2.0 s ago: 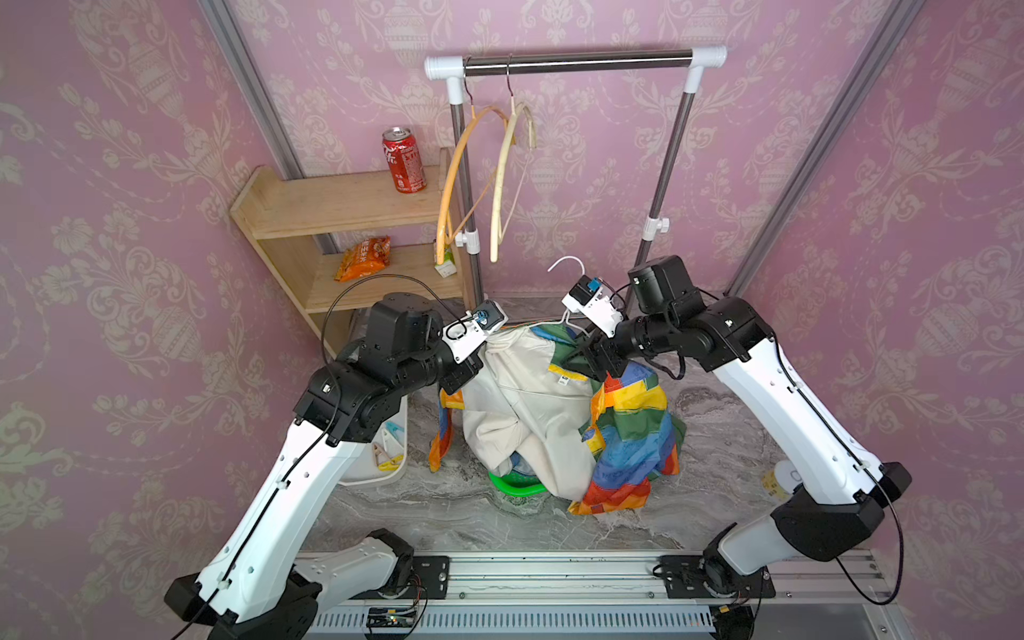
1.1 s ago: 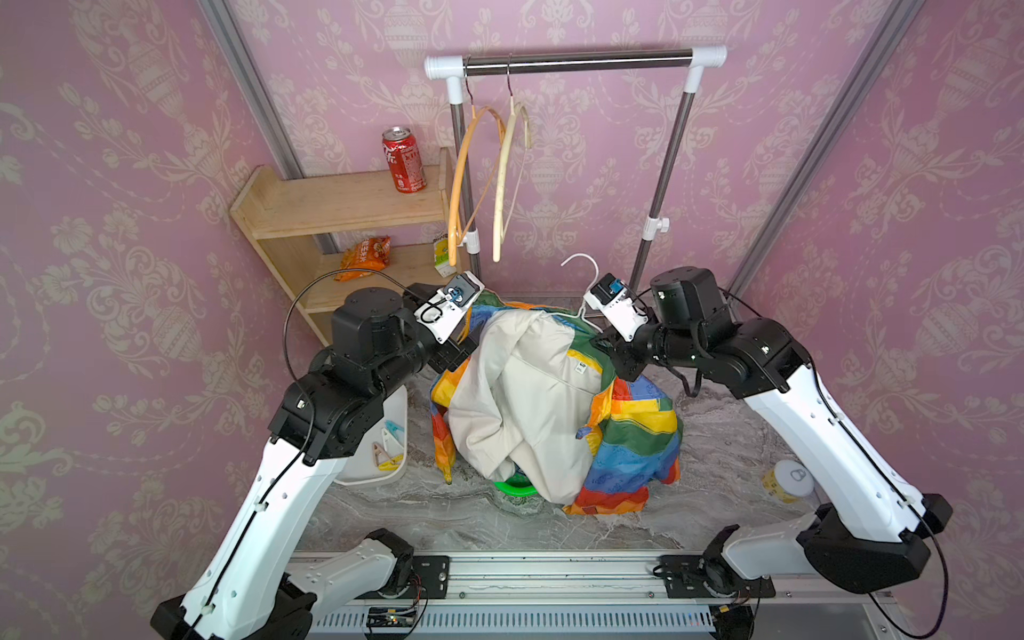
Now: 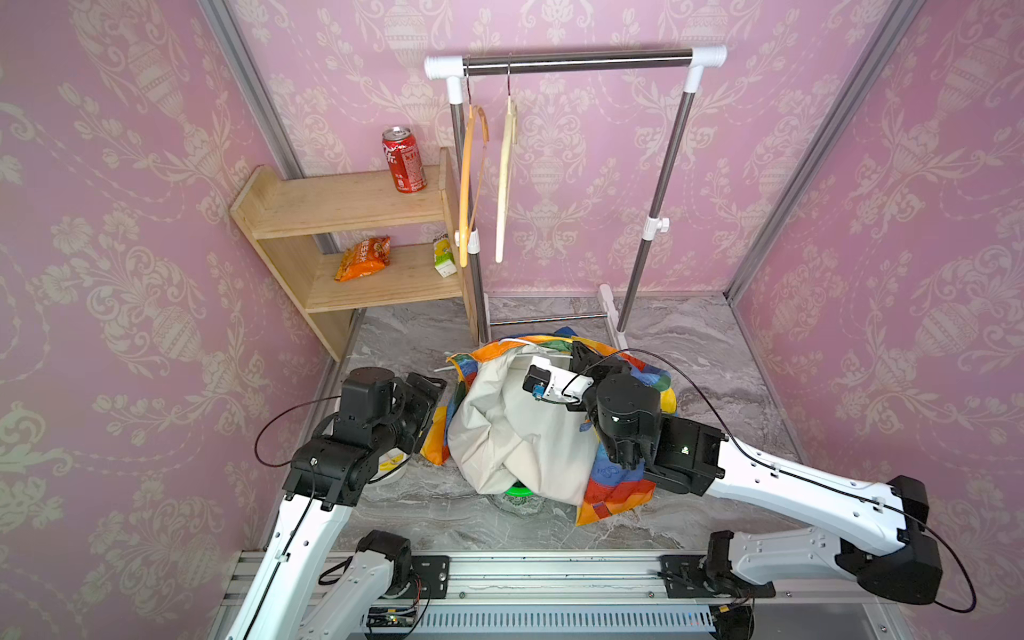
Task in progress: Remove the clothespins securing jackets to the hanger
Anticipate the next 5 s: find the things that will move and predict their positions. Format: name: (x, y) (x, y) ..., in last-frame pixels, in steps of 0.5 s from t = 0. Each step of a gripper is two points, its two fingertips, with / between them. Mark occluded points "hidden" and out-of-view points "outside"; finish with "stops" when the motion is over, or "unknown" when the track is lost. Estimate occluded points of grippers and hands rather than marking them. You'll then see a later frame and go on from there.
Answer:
pale teal clothespin: (453, 357) (455, 365) (459, 371) (467, 378) (469, 378) (467, 379) (466, 377) (469, 374) (466, 376) (458, 379) (450, 382)
robot's left gripper: (430, 419)/(445, 383) (452, 384)/(440, 353) (457, 370)/(446, 340) (461, 385)/(457, 345) (464, 412)/(464, 373) (465, 396)/(466, 360) (465, 403)/(466, 368) (463, 408)/(465, 372) (462, 406)/(463, 371) (465, 401)/(465, 368) (466, 393)/(466, 375)

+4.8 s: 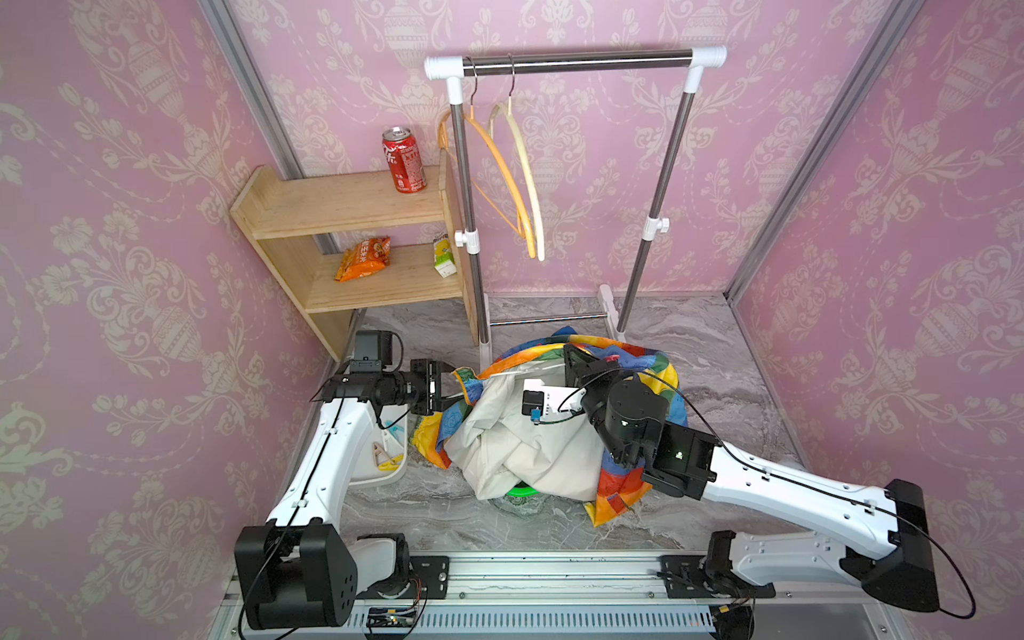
white wire hanger: (530, 365) (535, 358) (541, 351) (545, 346) (547, 343) (549, 341) (541, 334) (542, 328) (540, 334) (516, 359) (512, 366)
pale teal clothespin: (453, 381) (445, 384) (438, 387) (420, 398) (386, 421) (365, 447) (362, 459) stops
robot's left gripper: (465, 396)/(465, 372) (466, 389)/(466, 384) (461, 392)/(461, 385) (414, 405)/(415, 398) (366, 415)/(367, 408) (356, 454)/(368, 411) (417, 363)/(421, 321) (488, 361)/(490, 314) (515, 327)/(515, 324) (485, 333)/(486, 329) (479, 341)/(480, 337)
robot's right gripper: (567, 348)/(567, 346) (566, 347)/(567, 346) (569, 345)/(570, 343) (584, 335)/(584, 333) (589, 336)/(590, 334) (590, 335)/(591, 333) (576, 326)/(577, 325) (579, 317)/(580, 316) (571, 329)/(571, 328) (558, 346)/(588, 296) (608, 342)/(647, 301)

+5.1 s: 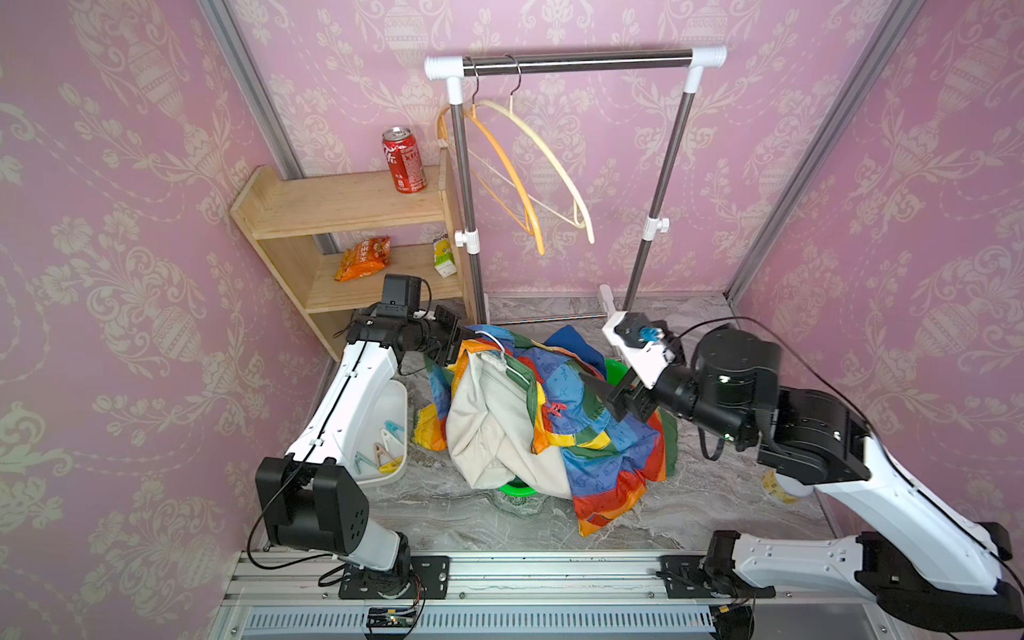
white wire hanger: (512, 366) (509, 361) (509, 360) (509, 360) (509, 360) (509, 360) (501, 357) (490, 340) (477, 322) stops
red clothespin: (555, 408) (550, 403) (550, 402) (550, 402) (550, 400) (549, 397) (566, 373) (504, 394) (409, 429) (386, 451) (387, 458)
robot's left gripper: (479, 338)/(480, 335) (475, 337)/(476, 333) (475, 336)/(476, 332) (474, 336)/(475, 332) (473, 337)/(474, 333) (472, 337)/(473, 334) (466, 337)/(467, 334) (461, 324)/(461, 320) (454, 299)/(454, 296) stops
robot's right gripper: (581, 374)/(616, 330) (561, 415)/(593, 376) (547, 409)/(575, 380) (545, 407)/(572, 380) (551, 404)/(566, 388) (556, 398)/(559, 396) (572, 376)/(575, 373) (509, 400)/(511, 397) (412, 431)/(414, 428) (366, 444)/(368, 441) (377, 446)/(392, 425)

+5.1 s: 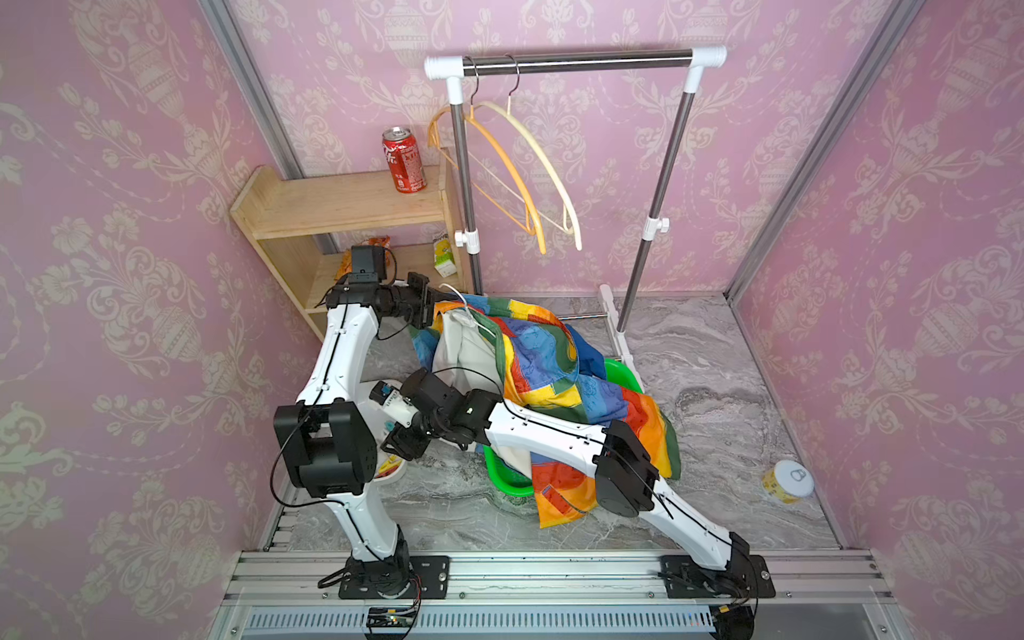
rainbow jacket with white lining: (542, 402) (543, 402) (545, 401) (548, 397) (550, 389) (549, 382) (560, 344) (560, 354) (566, 355) (574, 353) (579, 353)
white wire hanger: (477, 323) (487, 327) (523, 336) (536, 329) (542, 320) (538, 312) (560, 232) (533, 245) (554, 251) (580, 268) (602, 280)
robot's left gripper: (455, 300)/(456, 297) (463, 303)/(464, 299) (500, 287)/(500, 284) (503, 275)/(504, 272) (511, 264)/(512, 260) (511, 259)/(512, 255) (447, 245)/(487, 237) (475, 274)/(522, 287) (459, 254)/(461, 254) (448, 166)/(450, 167) (462, 181)/(464, 182)
robot's right gripper: (382, 447)/(396, 426) (503, 367)/(533, 328) (526, 404)/(563, 368) (575, 380)/(624, 348) (574, 369)/(621, 349) (573, 353)/(575, 352) (610, 287)/(612, 286) (587, 295)/(588, 294) (602, 306)/(604, 305) (635, 338)/(636, 337) (656, 343)/(657, 341)

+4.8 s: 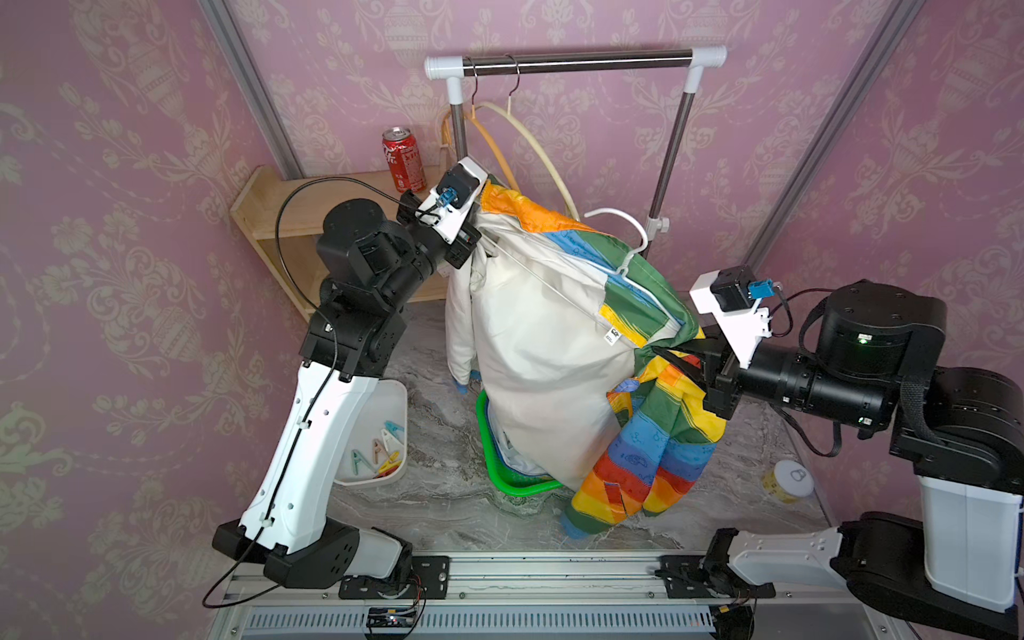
rainbow jacket with white lining: (579, 352) (579, 355) (590, 362) (582, 343) (568, 365) (576, 400) stops
white wire hanger: (595, 278) (613, 282) (618, 274) (594, 181) (554, 216) (555, 275) (550, 313) (545, 322) (539, 317) (525, 321) (497, 321)
robot's left gripper: (469, 182)/(471, 183) (470, 201)/(472, 203) (490, 231)/(491, 232) (505, 253)/(506, 253) (525, 361)/(526, 362) (546, 420)/(546, 420) (549, 448)/(550, 449) (523, 418)/(558, 441) (521, 323)/(561, 330) (543, 323)/(568, 313) (549, 313)/(550, 313)
robot's right gripper: (655, 344)/(656, 343) (676, 338)/(677, 337) (685, 332)/(686, 329) (649, 230)/(651, 229) (602, 278)/(603, 277) (600, 334)/(601, 333) (589, 380)/(590, 380) (588, 367)/(589, 367) (585, 363)/(586, 363) (566, 361)/(567, 360) (561, 364)/(572, 356)

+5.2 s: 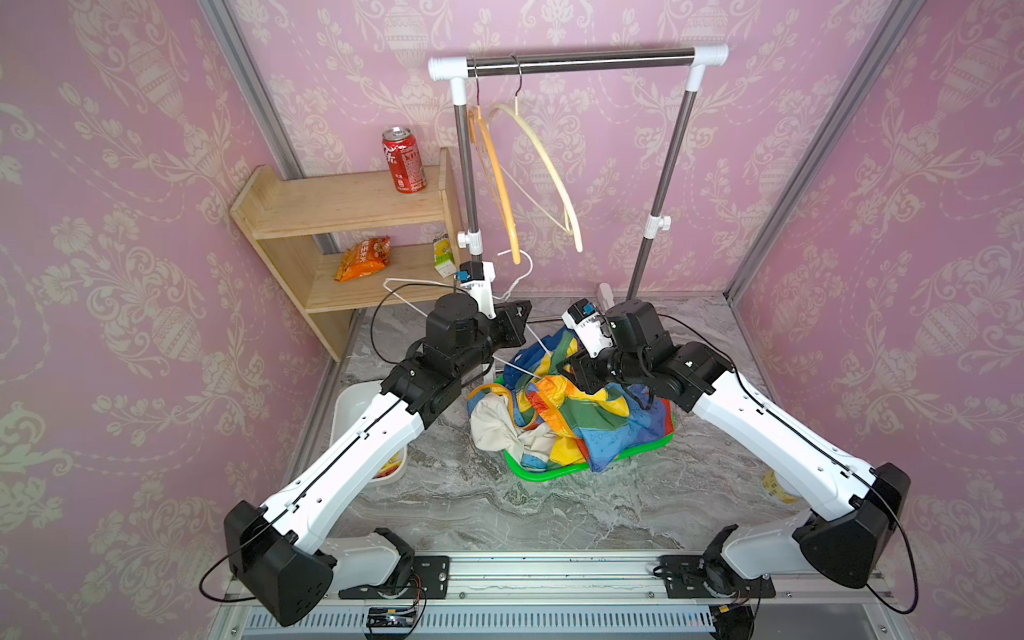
rainbow jacket with white lining: (571, 406) (570, 406) (563, 401) (557, 396) (558, 392) (561, 387) stops
white wire hanger: (483, 320) (320, 333) (308, 334) (297, 334) (285, 345) (273, 358) (270, 365) (299, 349) (321, 337) stops
green plastic basket: (581, 414) (581, 414) (575, 408) (569, 401) stops
robot's left gripper: (527, 304)/(529, 304) (393, 279)/(395, 279) (384, 277)/(386, 277) (377, 275)/(380, 274) (372, 279)/(374, 279) (354, 291)/(356, 290) (352, 297)/(355, 297) (364, 296)/(367, 296) (400, 284)/(403, 284) (390, 286)/(393, 286) (408, 276)/(410, 276)
robot's right gripper: (559, 367)/(572, 358) (564, 389)/(577, 382) (540, 406)/(555, 401) (529, 398)/(567, 384) (475, 365)/(508, 329) (472, 409)/(486, 369) (476, 405)/(481, 392) (504, 370)/(504, 369) (569, 382)/(570, 382) (546, 401)/(547, 401) (531, 404)/(561, 390)

